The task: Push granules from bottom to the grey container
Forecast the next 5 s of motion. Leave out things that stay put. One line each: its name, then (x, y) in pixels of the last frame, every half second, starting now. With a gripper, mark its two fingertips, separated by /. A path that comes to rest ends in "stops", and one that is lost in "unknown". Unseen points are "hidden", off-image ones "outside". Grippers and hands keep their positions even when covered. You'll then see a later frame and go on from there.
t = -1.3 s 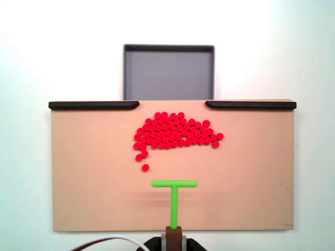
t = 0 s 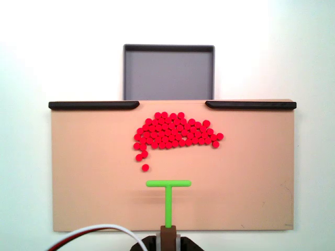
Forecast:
green T-shaped pusher with brown handle: (169, 217) (173, 217) (180, 217) (181, 221) (172, 225) (163, 225) (153, 225) (147, 220) (142, 198) (146, 175) (149, 168)
black robot gripper: (155, 238)/(182, 239) (160, 238)/(186, 239) (167, 239)/(194, 239) (169, 243)/(195, 244) (160, 247)/(185, 248) (150, 245)/(175, 246) (140, 243)/(164, 244) (134, 236)/(157, 238) (129, 215)/(152, 216) (133, 191)/(156, 192) (136, 184)/(158, 186)

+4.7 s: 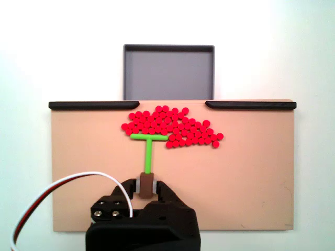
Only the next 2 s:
green T-shaped pusher with brown handle: (148, 165) (149, 170) (143, 176) (155, 223) (158, 241)
black robot gripper: (135, 181)/(158, 183) (136, 186)/(159, 188) (130, 197)/(157, 197) (142, 236)/(170, 235) (146, 250)/(175, 250)

